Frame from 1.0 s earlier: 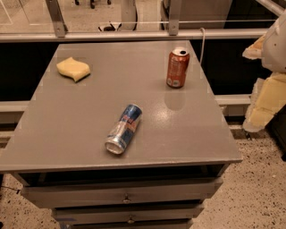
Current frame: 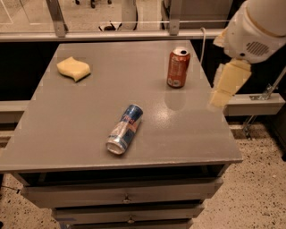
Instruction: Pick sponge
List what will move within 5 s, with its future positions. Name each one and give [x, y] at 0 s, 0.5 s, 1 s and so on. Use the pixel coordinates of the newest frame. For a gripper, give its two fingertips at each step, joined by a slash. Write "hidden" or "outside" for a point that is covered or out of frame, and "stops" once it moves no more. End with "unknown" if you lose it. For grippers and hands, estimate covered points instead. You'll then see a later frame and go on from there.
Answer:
yellow sponge: [73, 69] [73, 69] [73, 69] [73, 69] [73, 69] [73, 69] [73, 69] [73, 69] [73, 68] [70, 65] [67, 64]
robot gripper with yellow fingers: [213, 108]/[215, 43] [186, 98]/[194, 42] [160, 87]/[172, 41] [135, 86]/[150, 41] [108, 84]/[125, 46] [81, 82]/[98, 52] [69, 77]/[85, 55] [71, 76]/[83, 57] [67, 81]/[79, 61] [72, 76]/[77, 61] [72, 74]/[76, 61]

